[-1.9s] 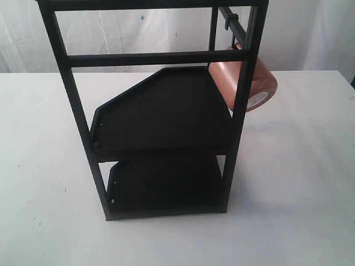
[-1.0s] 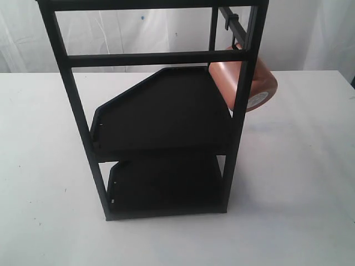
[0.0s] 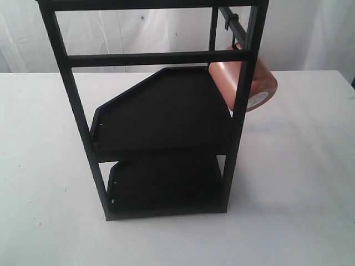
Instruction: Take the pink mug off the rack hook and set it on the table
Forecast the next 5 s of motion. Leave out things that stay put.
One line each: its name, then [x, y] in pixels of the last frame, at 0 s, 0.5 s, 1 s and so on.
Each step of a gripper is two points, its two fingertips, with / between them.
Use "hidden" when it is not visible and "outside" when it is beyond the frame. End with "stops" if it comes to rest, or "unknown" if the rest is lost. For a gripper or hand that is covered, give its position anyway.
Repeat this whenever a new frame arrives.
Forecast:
pink mug: [243, 79] [243, 79] [243, 79] [243, 79] [243, 79] [243, 79] [243, 79] [242, 78] [232, 71] [232, 69] [246, 66]
black tiered rack: [160, 110] [160, 110] [160, 110] [160, 110] [160, 110] [160, 110] [160, 110] [159, 109] [155, 105] stops
robot's right gripper: outside outside outside outside [307, 80]/[307, 80] [276, 66]/[284, 63] [247, 48]/[263, 42] [235, 63]/[251, 56] [234, 68]/[248, 62] [236, 67]/[244, 64] [240, 62]/[243, 61]

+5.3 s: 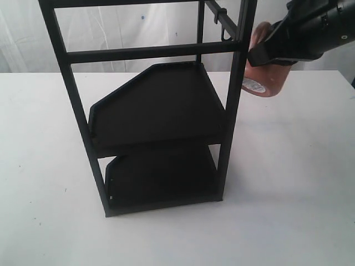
pink mug: [268, 63] [277, 77] [287, 91] [283, 106] [270, 120] [257, 134] [251, 139] [250, 139] [250, 144] stops
robot's right gripper: [249, 59]/[251, 58] [285, 74]/[287, 73] [293, 94]/[295, 93] [271, 105]/[273, 104] [254, 134]/[255, 132] [247, 159]/[247, 158] [242, 168]/[243, 166] [238, 164]/[239, 162] [236, 169]/[238, 165] [235, 171]/[239, 164] [234, 173]/[240, 161]

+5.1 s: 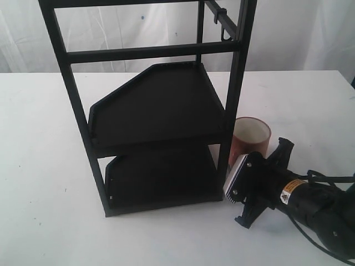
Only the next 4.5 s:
robot's right gripper: [234, 172]/[240, 160] [241, 158]/[253, 150] [285, 186]/[292, 185] outside outside outside outside outside stops

